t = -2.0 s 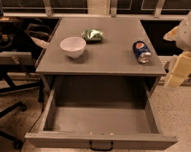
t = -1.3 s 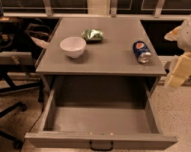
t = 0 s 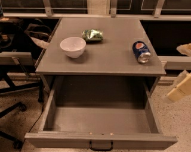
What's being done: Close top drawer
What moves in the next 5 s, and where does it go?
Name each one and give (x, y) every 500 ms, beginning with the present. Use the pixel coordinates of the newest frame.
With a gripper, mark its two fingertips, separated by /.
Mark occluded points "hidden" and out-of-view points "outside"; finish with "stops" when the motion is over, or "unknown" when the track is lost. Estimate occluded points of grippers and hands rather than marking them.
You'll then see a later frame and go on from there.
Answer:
robot gripper: (177, 48)/(165, 99) (176, 52)/(164, 103) (174, 56)/(163, 107) (173, 68)/(163, 119) (169, 81)/(161, 126) (162, 92)/(160, 111) (160, 98)/(160, 100) (159, 106)/(159, 109) (160, 117)/(160, 120) (159, 126)/(158, 128) (154, 130)/(154, 133)

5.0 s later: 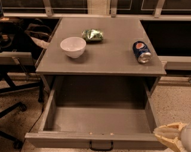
gray drawer with black handle: (101, 115) (101, 115) (101, 115) (101, 115) (101, 115) (101, 115) (101, 112) (101, 105) (101, 103) (101, 101) (101, 96)
robot gripper: (154, 130)/(154, 133) (152, 134)/(151, 137) (149, 138)/(148, 141) (148, 143)/(148, 145) (150, 148)/(150, 150) (147, 146)/(147, 149) (142, 141)/(142, 143) (139, 129)/(139, 131) (138, 125)/(138, 127) (137, 121)/(136, 123) (132, 112)/(132, 114)

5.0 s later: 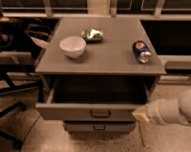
gray drawer with black handle: (101, 96) (101, 92) (101, 92) (101, 92) (101, 92) (101, 92) (101, 92) (101, 89) (101, 86) stops
robot gripper: (132, 112)/(132, 114) (133, 107)/(133, 108) (129, 88)/(129, 90) (130, 90)/(131, 91) (136, 95)/(136, 97) (136, 101)/(136, 102) (134, 105)/(134, 107) (131, 98)/(132, 100) (130, 91)/(130, 93) (130, 92)/(130, 94) (143, 94)/(128, 105)

